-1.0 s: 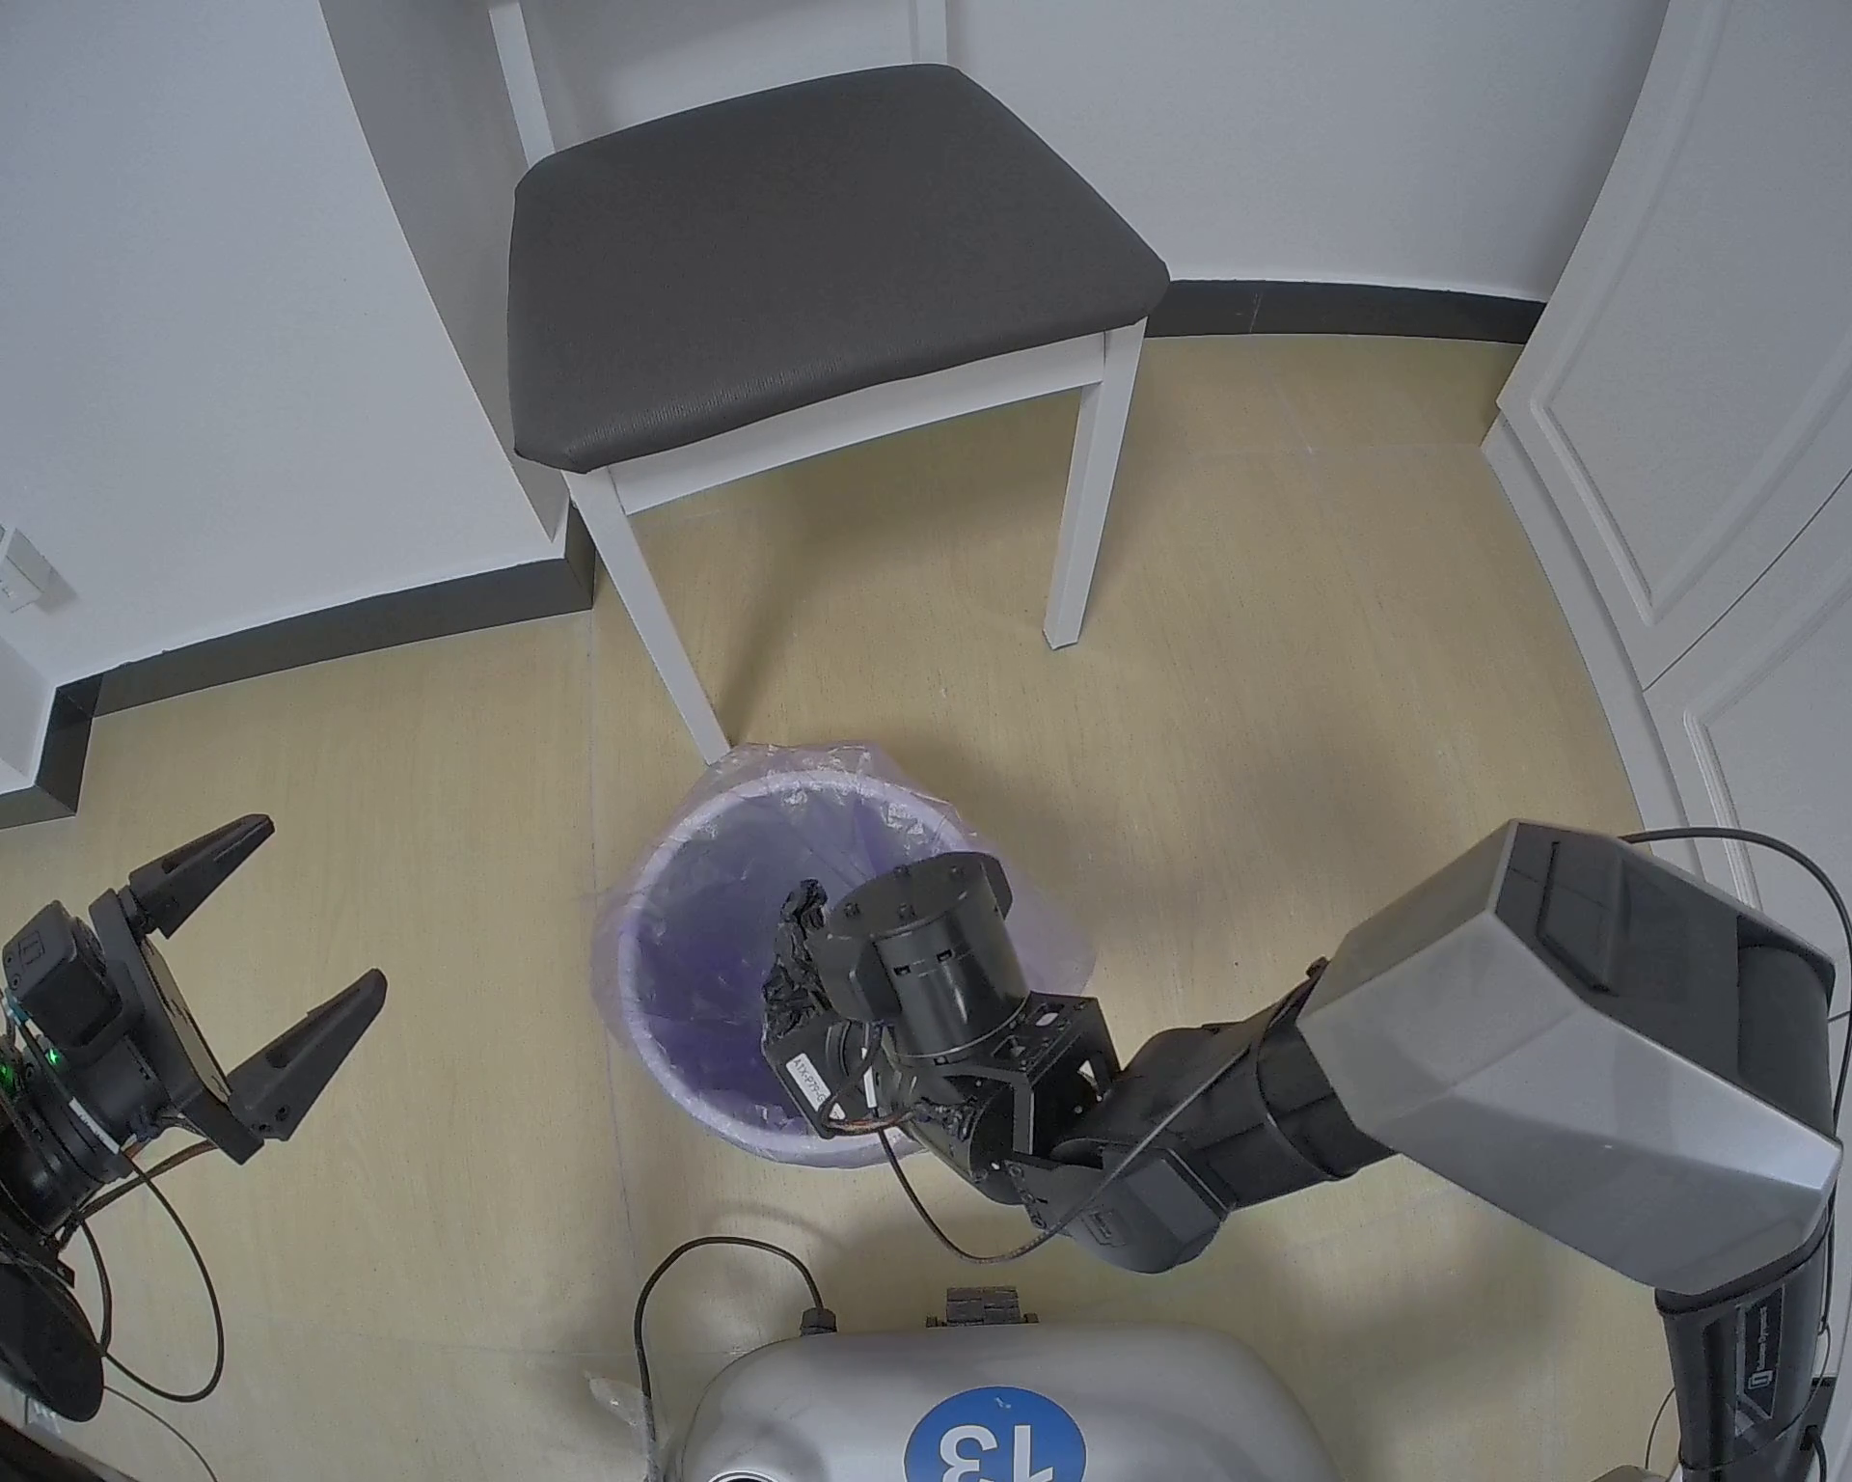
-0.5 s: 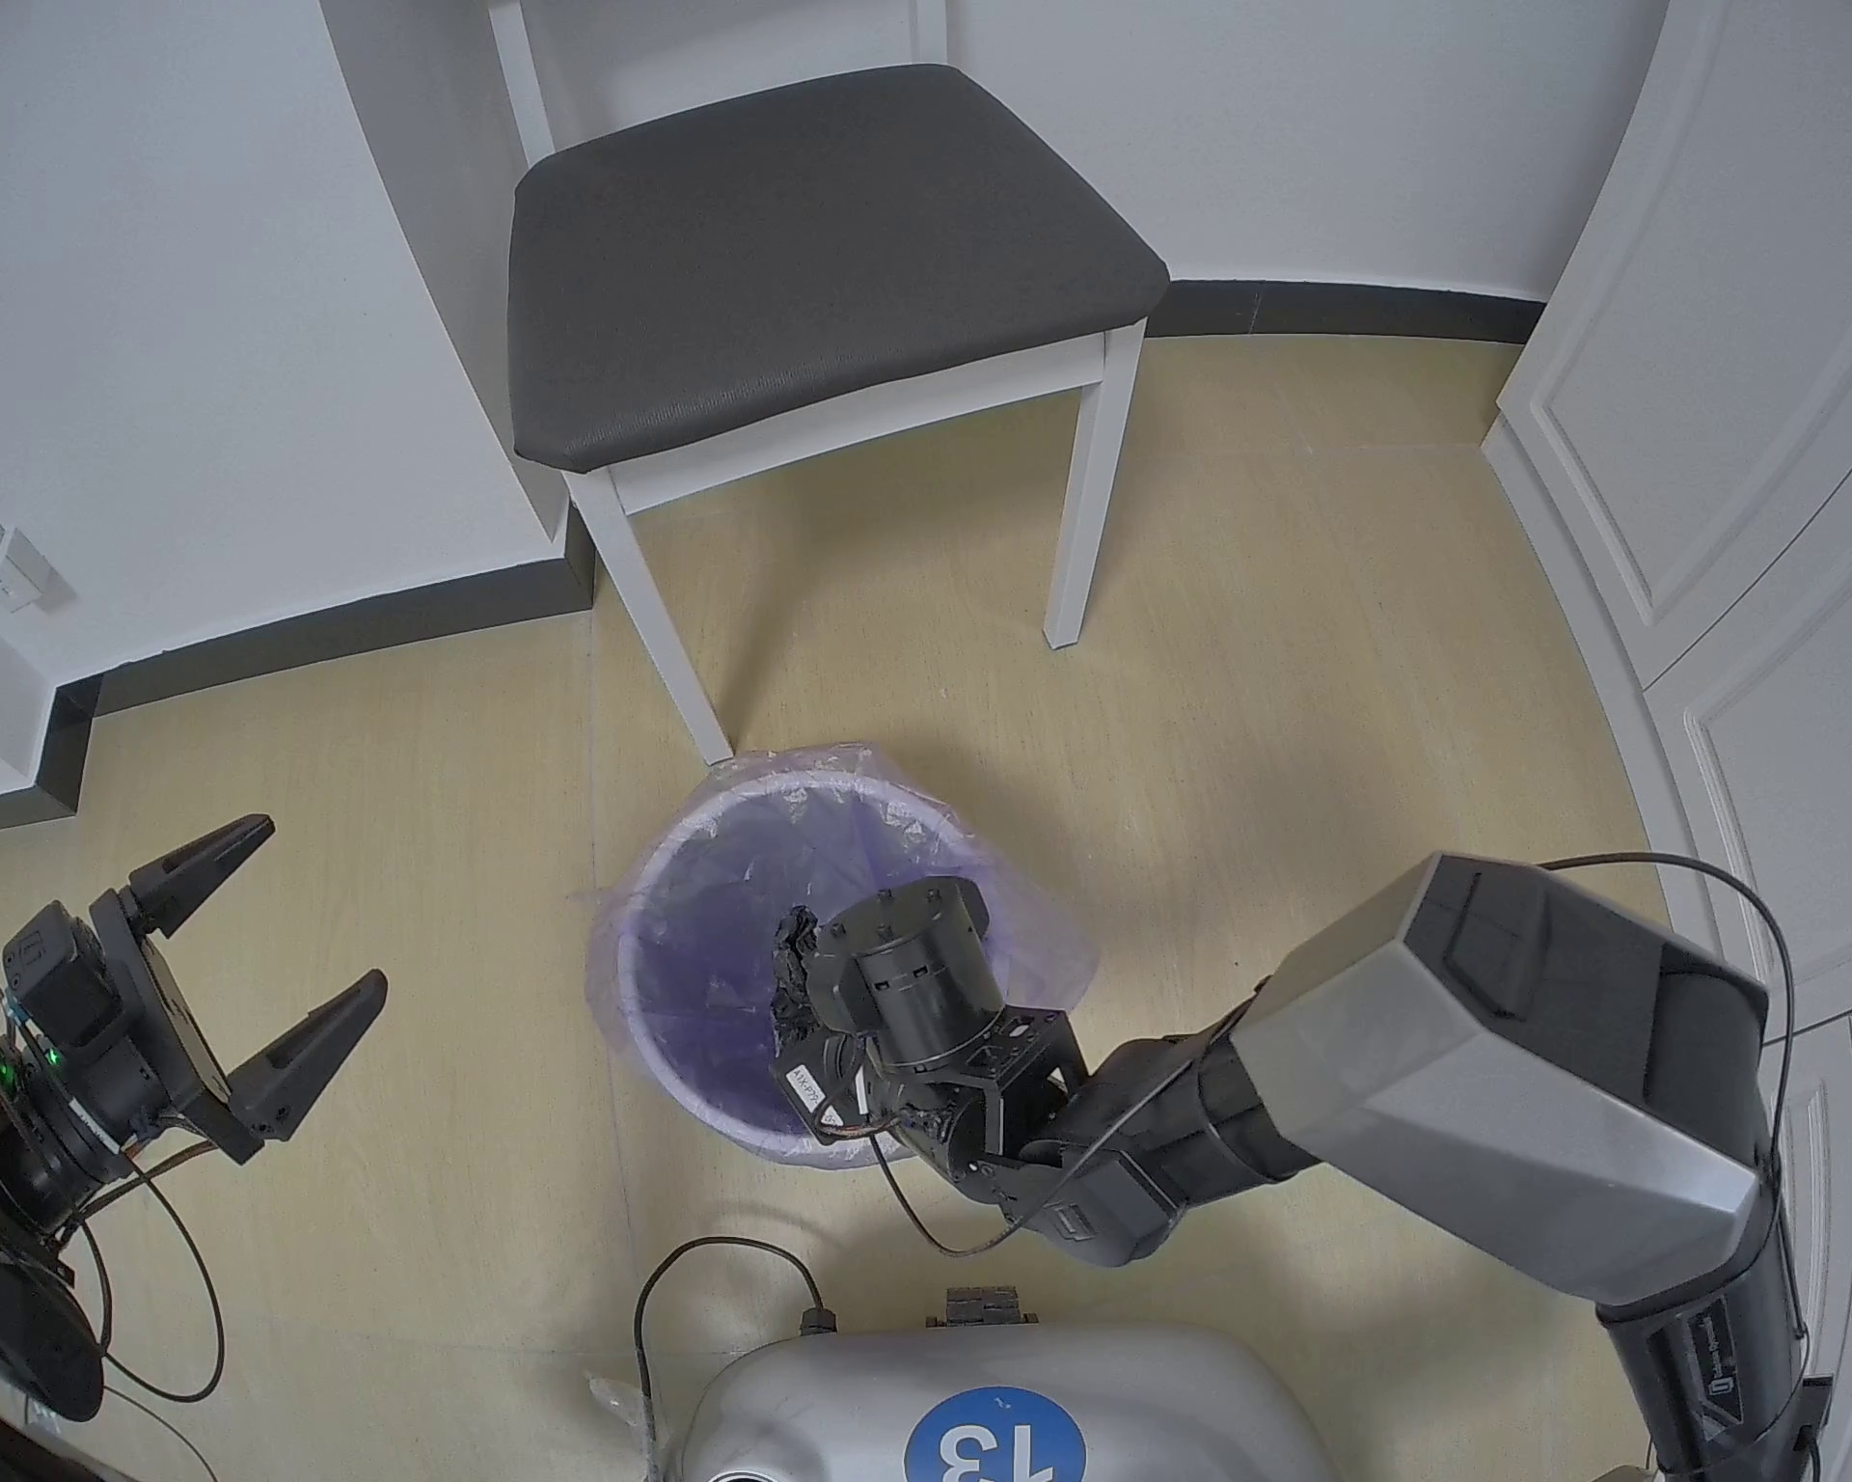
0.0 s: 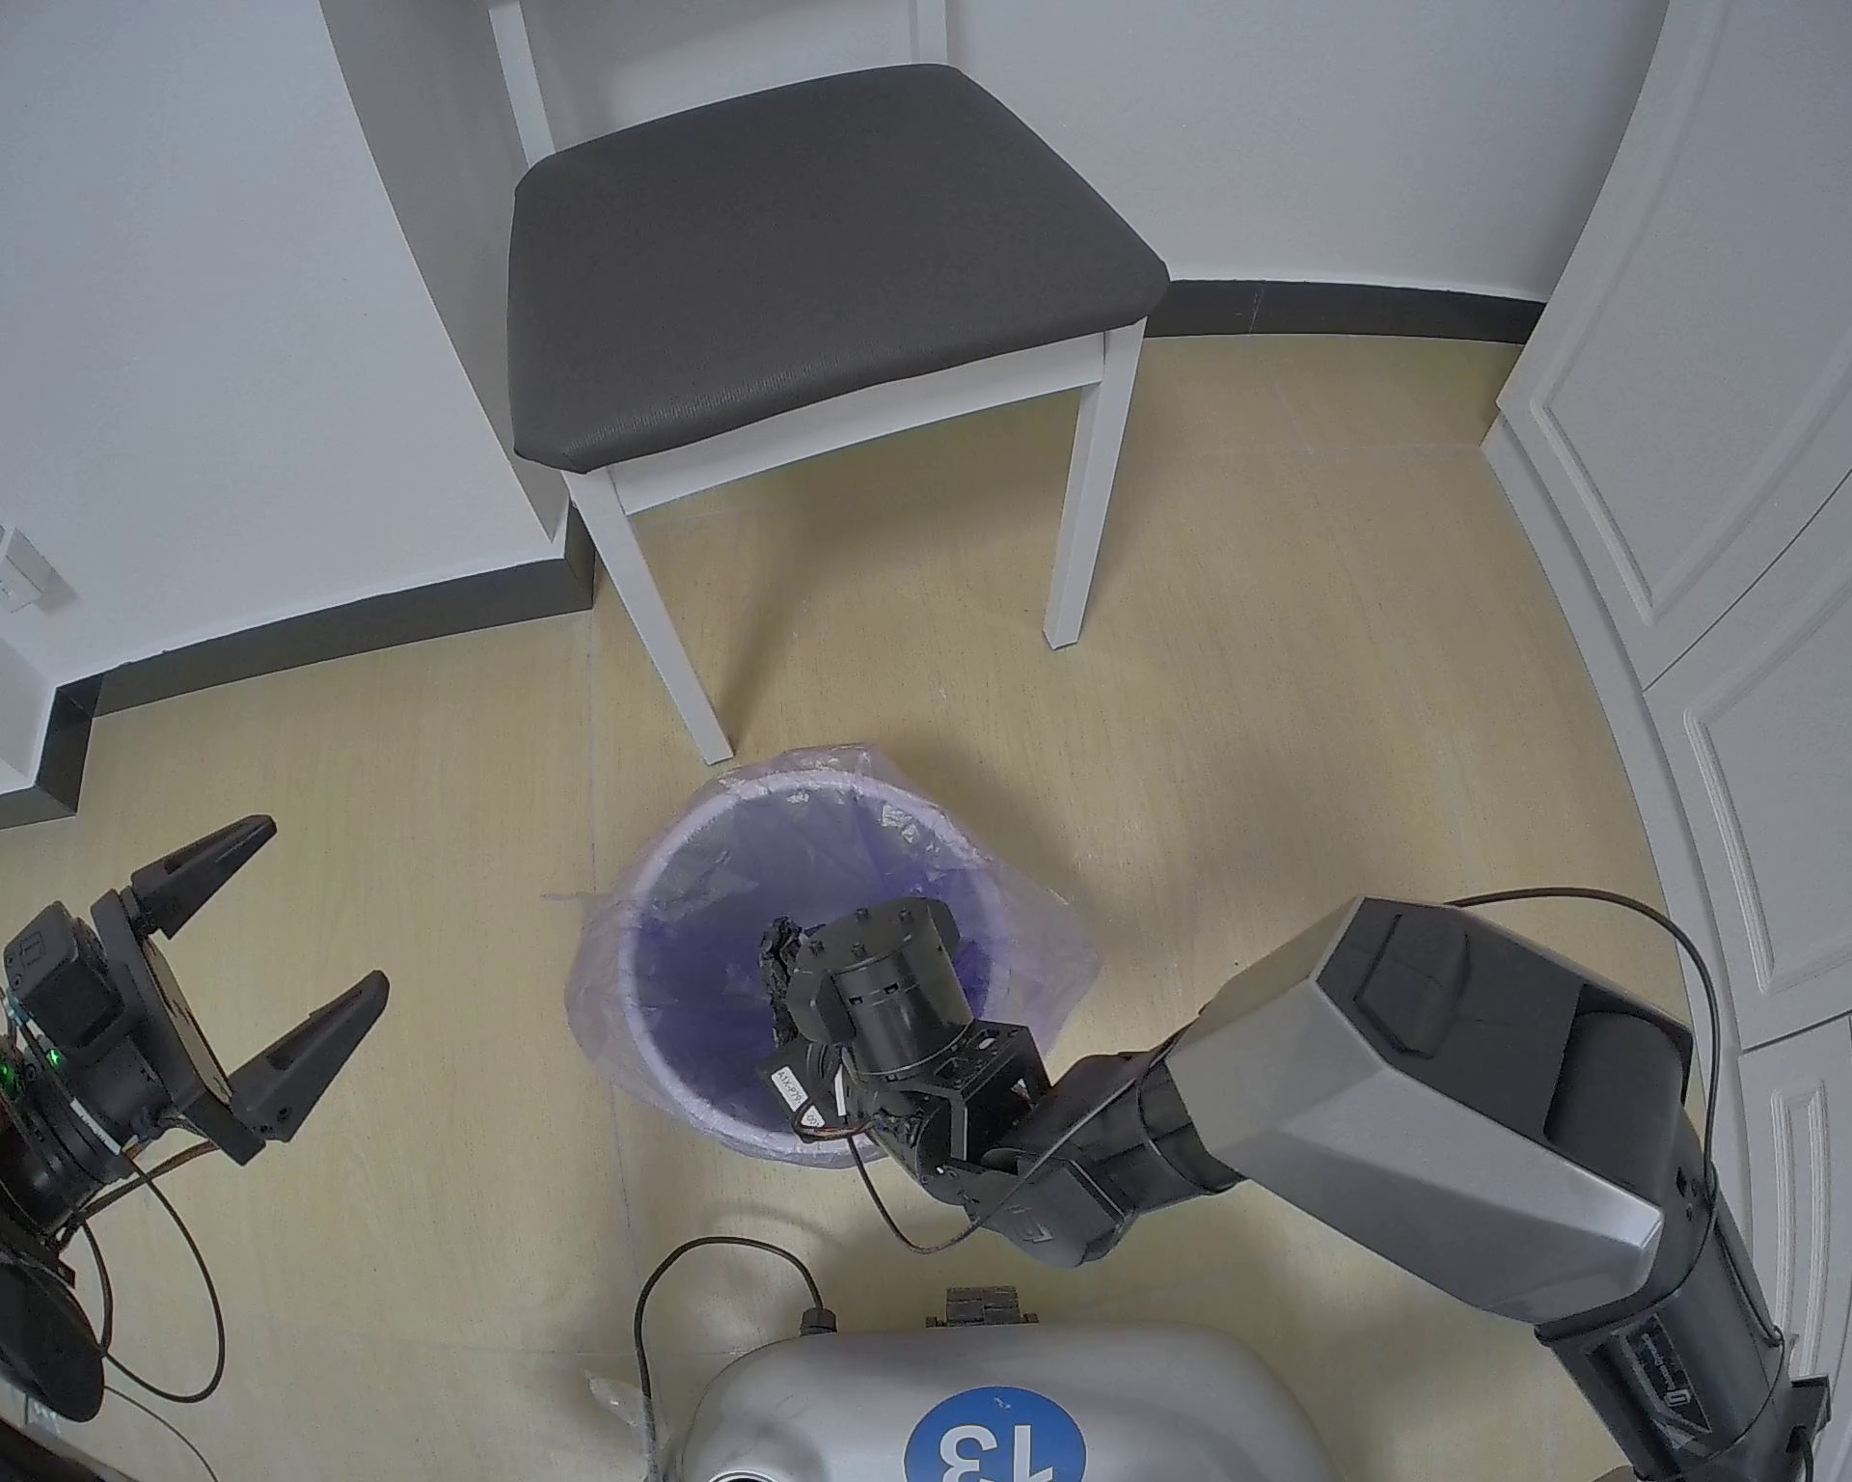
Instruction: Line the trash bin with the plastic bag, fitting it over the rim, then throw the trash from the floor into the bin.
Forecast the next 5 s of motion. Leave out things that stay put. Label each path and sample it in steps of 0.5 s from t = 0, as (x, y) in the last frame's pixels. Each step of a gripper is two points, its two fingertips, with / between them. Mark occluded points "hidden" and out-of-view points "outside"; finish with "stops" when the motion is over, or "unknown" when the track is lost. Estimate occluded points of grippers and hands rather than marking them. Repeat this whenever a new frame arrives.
crumpled black plastic bag: (810, 1010) (773, 1014) (758, 1016) stops
robot's left gripper: (274, 838)/(382, 996) (275, 839)/(383, 996) (299, 860)/(409, 1015) (266, 815)/(366, 927) (109, 589)/(170, 568) outside/(39, 545) outside outside outside outside/(94, 1304) (65, 1215)/(203, 1289)
robot's right gripper: (805, 1012)/(812, 1008) (738, 1027)/(877, 943) (812, 987)/(958, 886) (1159, 705)/(1320, 667) (1540, 417)/(1680, 465) outside outside outside outside outside (1770, 1220)/outside

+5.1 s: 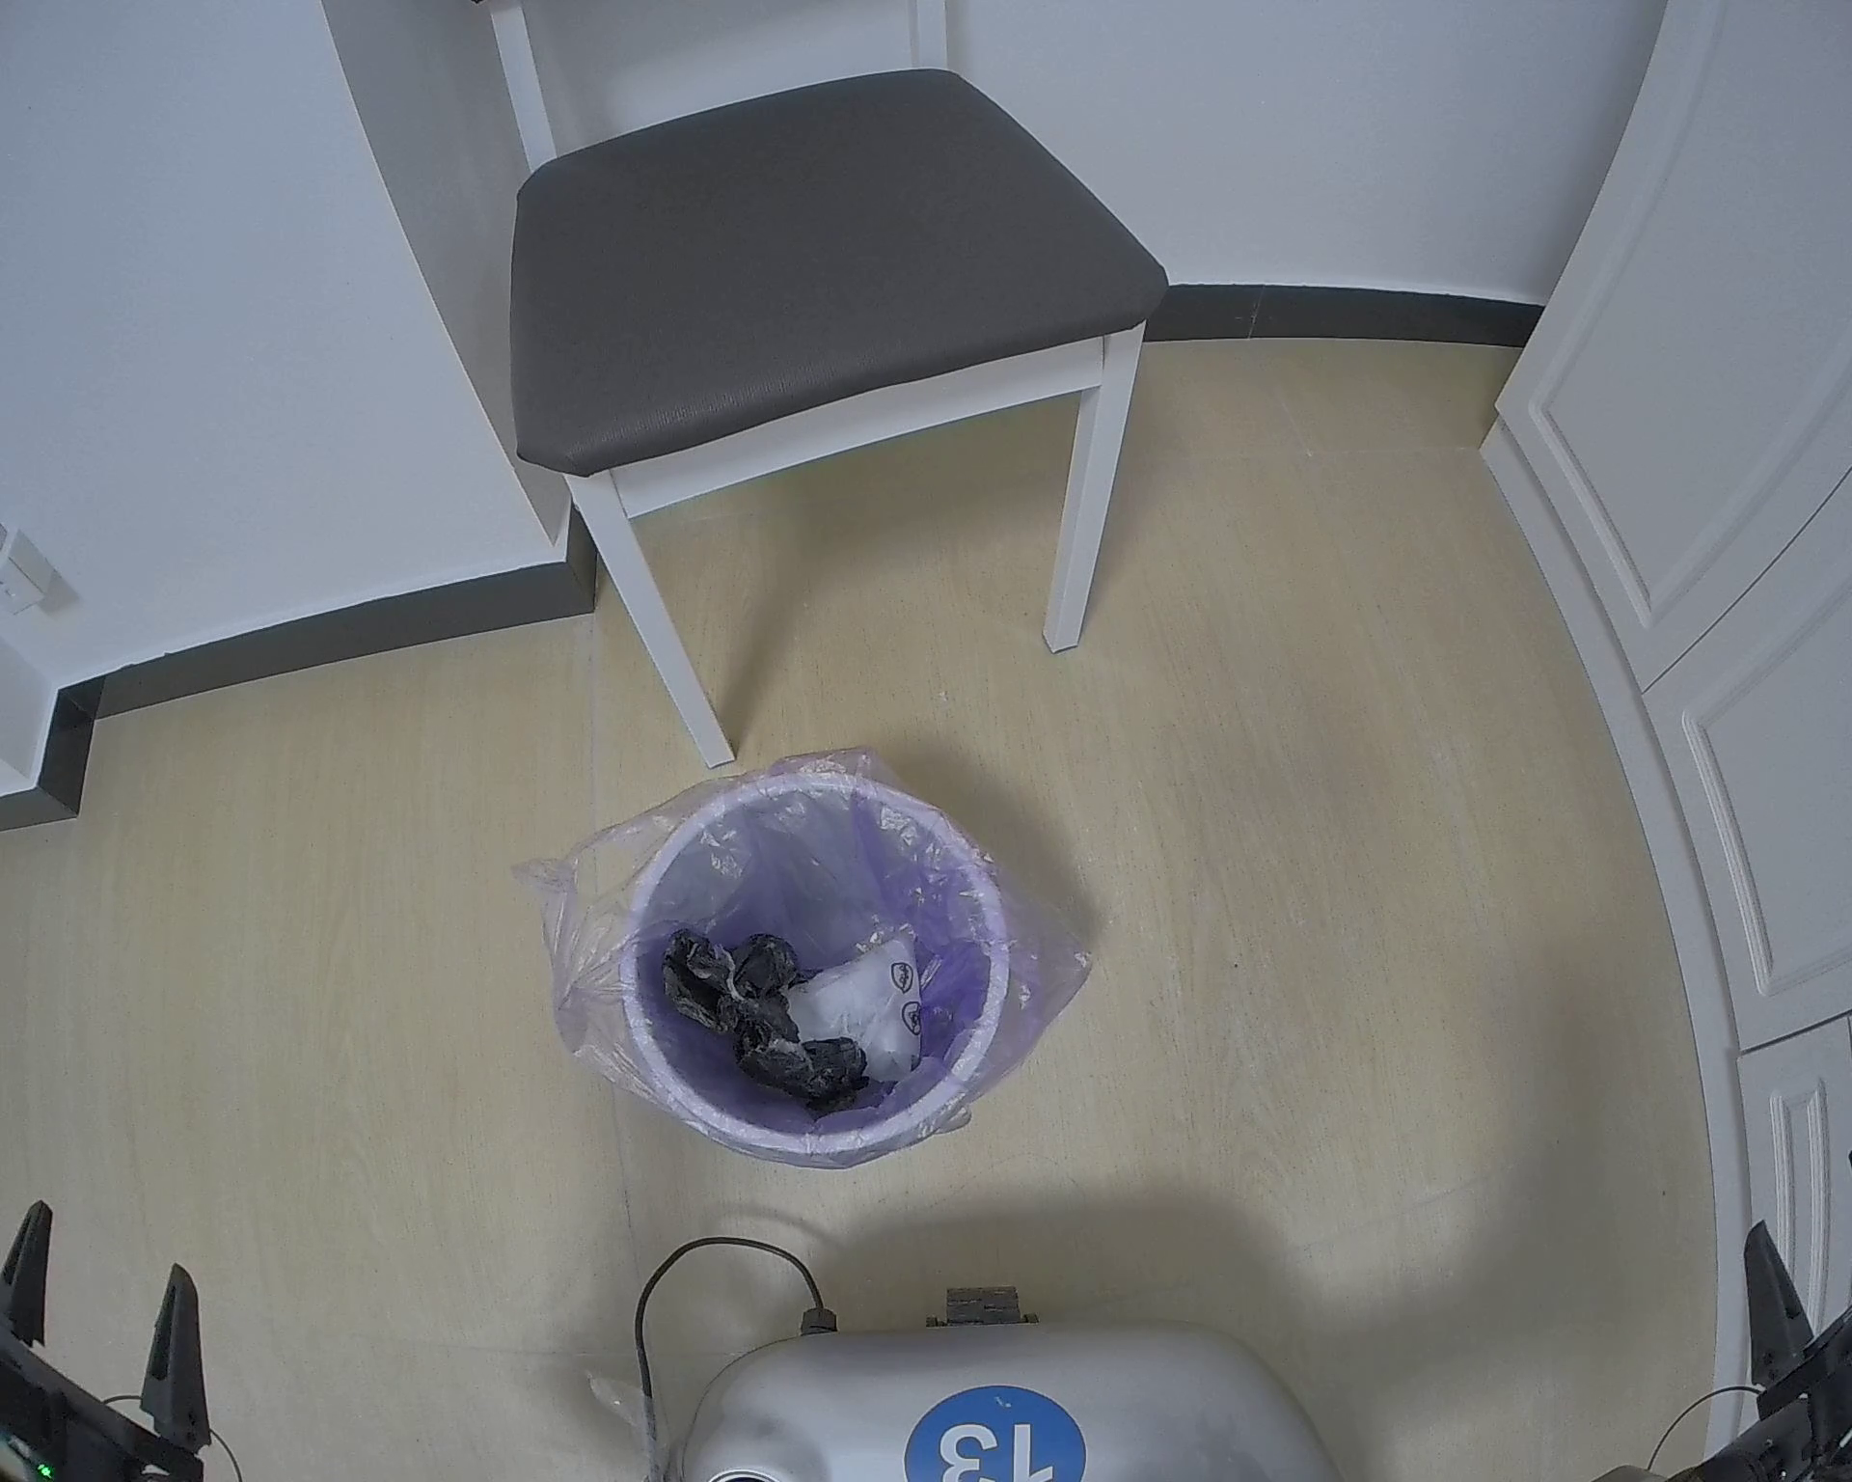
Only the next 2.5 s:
robot's left gripper: (50, 1215)/(186, 1276) outside/(119, 1243) outside/(103, 1233) (75, 1244)/(202, 1290) (113, 1254)/(252, 1330) (100, 1248)/(233, 1313)

